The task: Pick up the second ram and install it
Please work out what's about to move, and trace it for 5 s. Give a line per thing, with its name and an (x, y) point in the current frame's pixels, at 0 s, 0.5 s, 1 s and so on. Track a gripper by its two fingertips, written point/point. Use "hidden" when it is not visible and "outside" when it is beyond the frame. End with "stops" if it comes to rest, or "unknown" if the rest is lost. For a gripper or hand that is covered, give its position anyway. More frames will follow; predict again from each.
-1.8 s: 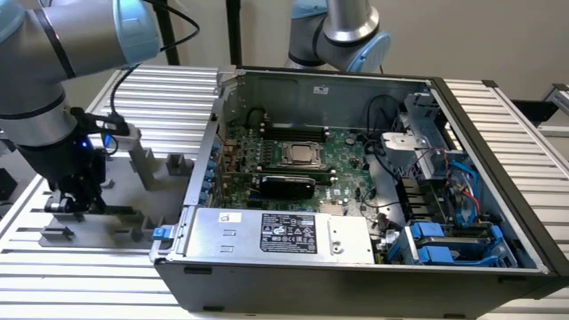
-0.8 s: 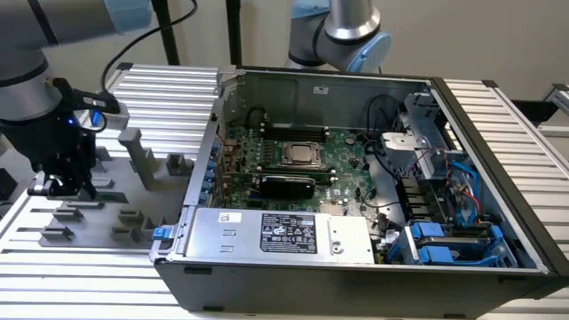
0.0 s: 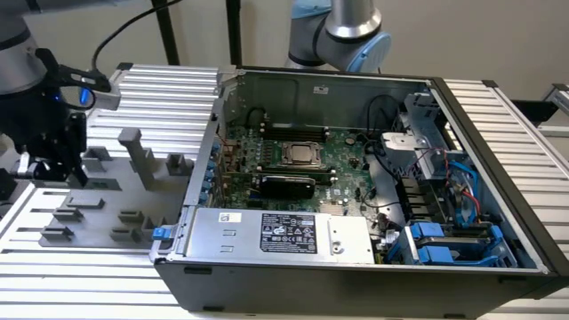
green RAM stick: (76, 183) (71, 173) (68, 163) (71, 152) (79, 141) (90, 129) (102, 117) (120, 115) (139, 115) (158, 116) (177, 116)
gripper: (79, 184)/(79, 184) (75, 174)/(75, 174) (73, 164)/(73, 164) (77, 153)/(77, 153) (87, 141)/(87, 141) (98, 129)/(98, 129) (112, 118)/(112, 118) (130, 115)/(130, 115) (149, 115)/(149, 115) (168, 116)/(168, 116) (187, 116)/(187, 116)

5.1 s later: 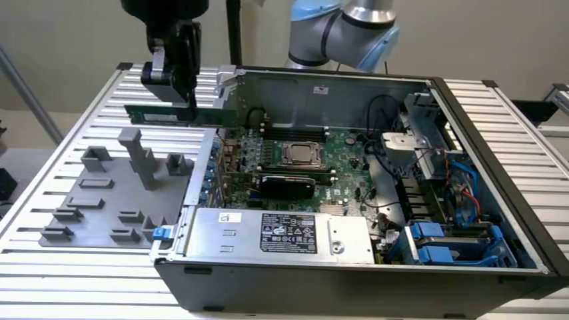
green RAM stick: (181, 116) (201, 116) (220, 117) (238, 117) (250, 117) (262, 117) (274, 116) (286, 116) (291, 114) stops
gripper: (190, 117)/(190, 117) (209, 117)/(209, 117) (228, 118)/(228, 118) (247, 118)/(247, 118) (265, 119)/(265, 119) (280, 119)/(280, 119) (291, 118)/(291, 118) (295, 117)/(295, 117) (296, 115)/(296, 115) stops

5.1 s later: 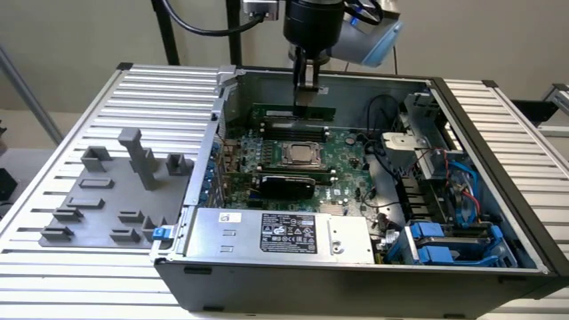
green RAM stick: (294, 113) (298, 116) (300, 119) (300, 122) (300, 122) (300, 122) (300, 123) (300, 126) (299, 130) (299, 134) (298, 138)
gripper: (299, 113)/(299, 113) (303, 117)/(303, 117) (305, 120)/(305, 120) (305, 122)/(305, 122) (305, 122)/(305, 122) (305, 122)/(305, 122) (305, 123)/(305, 123) (304, 127)/(304, 127) (303, 131)/(303, 131) (303, 135)/(303, 135) (302, 139)/(302, 139)

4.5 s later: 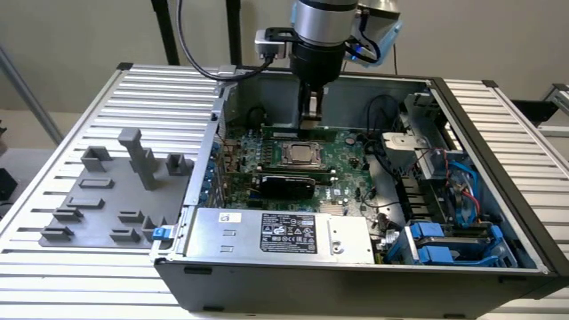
green RAM stick: (299, 134) (298, 138) (298, 142) (298, 146) (297, 149) (297, 152) (297, 156) (297, 158) (297, 160) stops
gripper: (303, 135)/(303, 135) (302, 139)/(302, 139) (302, 142)/(302, 142) (302, 146)/(302, 146) (301, 150)/(301, 150) (301, 153)/(301, 153) (301, 156)/(301, 156) (301, 159)/(301, 159) (301, 161)/(301, 161) stops

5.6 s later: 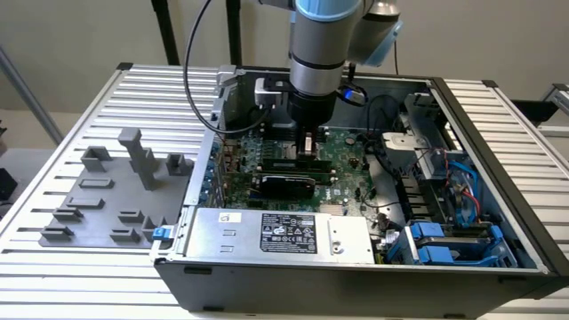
gripper: (300, 165)/(300, 165) (300, 165)/(300, 165) (300, 166)/(300, 166) (300, 167)/(300, 167) (299, 167)/(299, 167) (299, 167)/(299, 167) (299, 148)/(301, 180) (300, 147)/(301, 179) (300, 142)/(302, 174) (301, 158)/(301, 158) (301, 157)/(301, 157)

